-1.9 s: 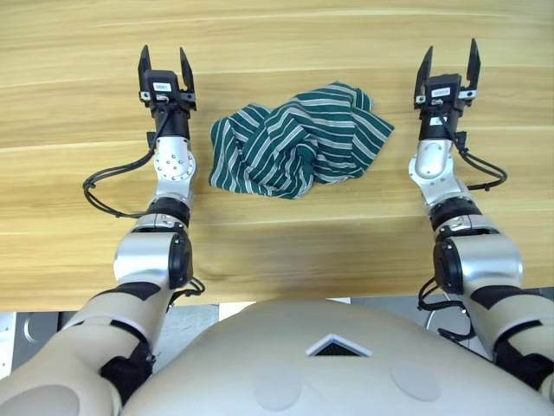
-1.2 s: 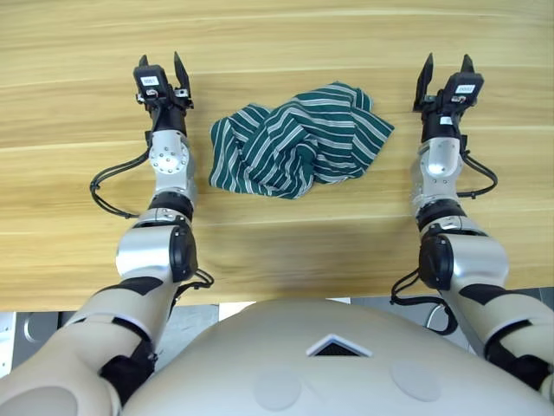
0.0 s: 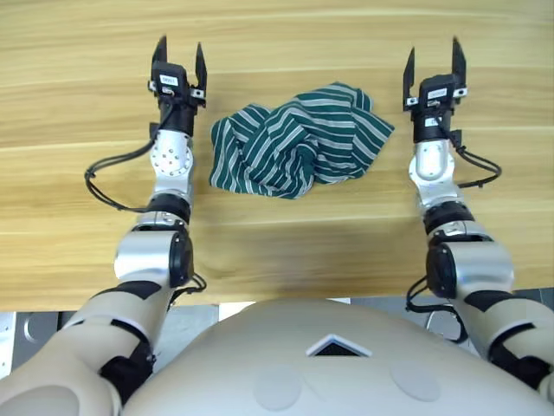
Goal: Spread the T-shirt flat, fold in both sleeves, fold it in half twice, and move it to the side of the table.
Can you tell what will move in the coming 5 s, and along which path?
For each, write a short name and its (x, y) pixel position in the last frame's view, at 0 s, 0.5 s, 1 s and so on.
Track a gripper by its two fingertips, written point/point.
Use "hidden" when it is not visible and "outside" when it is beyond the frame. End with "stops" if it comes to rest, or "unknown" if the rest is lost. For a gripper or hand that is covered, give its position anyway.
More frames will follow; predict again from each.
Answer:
green striped T-shirt: (298, 145) (298, 145) (298, 145) (298, 145) (298, 145) (304, 111) (310, 77) (318, 10) (305, 62) (295, 124) (294, 131)
left gripper: (164, 36)/(199, 42) (231, 157)/(244, 178) (267, 185)/(273, 211) (265, 160)/(274, 187) (261, 181)/(261, 185) outside outside outside (209, 114)/(213, 117) (214, 174)/(216, 179) (206, 195)/(215, 210)
right gripper: (413, 47)/(455, 36) (382, 164)/(400, 143) (349, 192)/(357, 167) (334, 181)/(343, 155) (338, 174)/(338, 169) outside outside outside (416, 97)/(422, 94) (383, 190)/(387, 185) (384, 210)/(398, 191)

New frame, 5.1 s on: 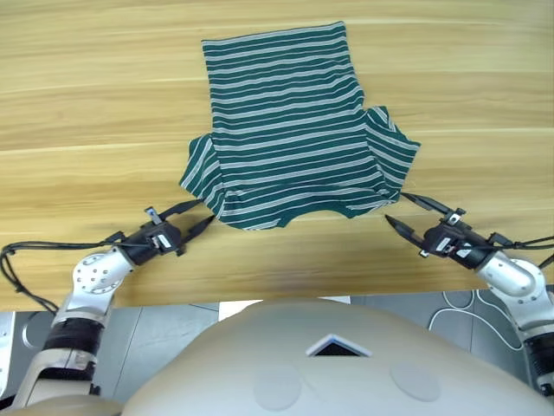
green striped T-shirt: (294, 133) (296, 132) (299, 149) (299, 159) (305, 149) (321, 135) (331, 132) (340, 130) (346, 128) stops
left gripper: (204, 199)/(215, 216) (155, 138)/(176, 153) (150, 116)/(172, 130) (164, 117)/(183, 132) (147, 100)/(169, 113) (162, 108)/(181, 120) (199, 132)/(210, 146) (236, 156)/(240, 172) (256, 163)/(256, 181) (245, 134)/(247, 153) (231, 125)/(235, 142)
right gripper: (384, 214)/(401, 192) (281, 198)/(284, 174) (280, 242)/(279, 224) (266, 200)/(278, 173) (314, 92)/(325, 67) (348, 67)/(369, 52) (384, 41)/(420, 32) (421, 15)/(471, 12) (442, 0)/(501, 0) (439, 0)/(493, 0) (437, 3)/(487, 0)

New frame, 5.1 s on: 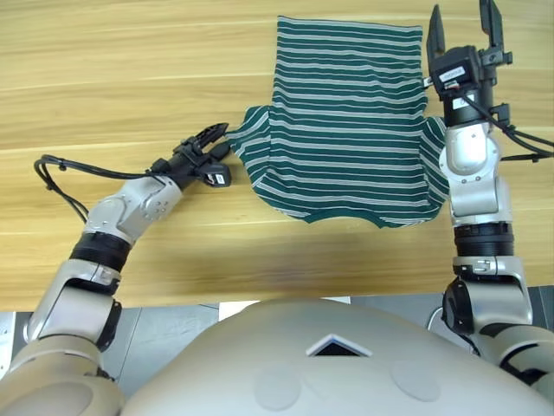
left gripper: (229, 124)/(233, 141) (232, 122)/(232, 136) (232, 129)/(232, 133) (227, 133)/(228, 139) (241, 181)/(242, 195) (244, 142)/(244, 157) (236, 129)/(236, 140) (239, 128)/(239, 132) (248, 123)/(249, 127) (287, 119)/(288, 122) (313, 133)/(313, 137)
right gripper: (436, 4)/(486, 0) (435, 2)/(486, 0) (434, 0)/(487, 0) (430, 2)/(482, 0) (422, 10)/(470, 0) (423, 15)/(467, 0) (423, 15)/(467, 0) (422, 18)/(465, 1) (420, 27)/(459, 3) (417, 30)/(456, 8) (415, 32)/(454, 9)

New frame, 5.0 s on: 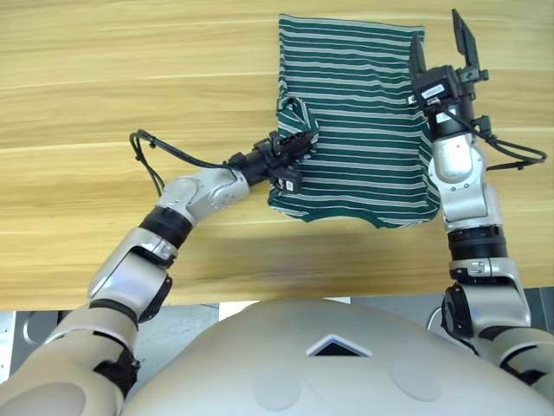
green striped T-shirt: (356, 127) (351, 134) (345, 141) (341, 148) (339, 148) (339, 148) (339, 148) (339, 146) (337, 145) (335, 144) (332, 143)
left gripper: (313, 133)/(313, 137) (300, 135)/(305, 147) (288, 138)/(297, 157) (283, 145)/(294, 170) (302, 163)/(310, 185) (303, 159)/(314, 181) (306, 156)/(317, 179) (302, 155)/(314, 178) (283, 143)/(298, 168) (255, 125)/(272, 153) (227, 107)/(247, 137)
right gripper: (415, 32)/(454, 9) (433, 65)/(469, 41) (451, 98)/(485, 74) (464, 142)/(491, 119) (457, 205)/(468, 185) (451, 179)/(461, 161) (450, 167)/(452, 162) (446, 151)/(449, 146) (431, 152)/(436, 142) (407, 165)/(417, 147) (383, 178)/(397, 152)

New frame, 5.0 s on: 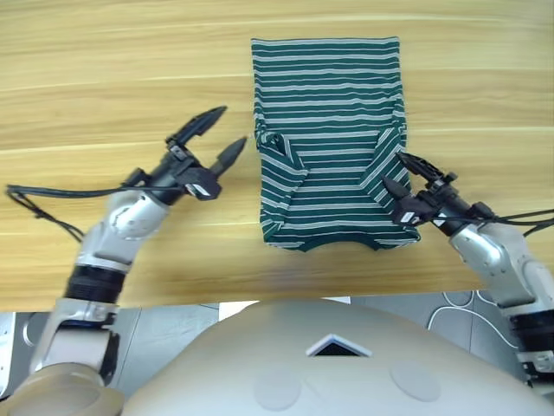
green striped T-shirt: (332, 143) (332, 143) (332, 143) (332, 143) (332, 143) (323, 151) (315, 144) (314, 124) (313, 103) (313, 92) (312, 90)
left gripper: (227, 107)/(247, 137) (245, 141)/(255, 168) (264, 175)/(264, 200) (282, 209)/(273, 231) (282, 214)/(277, 223) (273, 229)/(270, 233) (263, 204)/(262, 207) (257, 143)/(258, 147) (252, 83)/(254, 87) (247, 50)/(250, 55) (242, 45)/(253, 60)
right gripper: (383, 178)/(397, 152) (389, 196)/(399, 171) (395, 214)/(401, 191) (401, 231)/(403, 211) (401, 228)/(402, 220) (392, 230)/(393, 225) (387, 195)/(388, 189) (389, 132)/(391, 127) (391, 69)/(394, 64) (383, 39)/(386, 34) (365, 39)/(377, 21)

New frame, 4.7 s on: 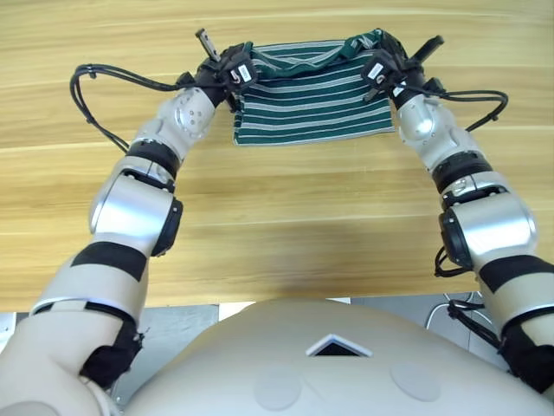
green striped T-shirt: (313, 90) (311, 89) (300, 94) (300, 128) (294, 142) (286, 152) (283, 168) (283, 168) (285, 163) stops
left gripper: (246, 44)/(249, 49) (240, 46)/(255, 67) (138, 15)/(159, 19) (206, 34)/(225, 58) (277, 63)/(285, 96) (284, 87)/(296, 115) (203, 62)/(239, 87) (105, 17)/(156, 40) (175, 104)/(198, 135) (214, 161)/(221, 192) (238, 202)/(235, 231)
right gripper: (377, 36)/(381, 30) (357, 42)/(374, 15) (222, 127)/(216, 100) (301, 161)/(309, 131) (340, 159)/(361, 122) (315, 158)/(330, 123) (306, 197)/(312, 168) (329, 218)/(338, 190) (366, 168)/(390, 133) (359, 197)/(374, 166) (342, 235)/(344, 211)

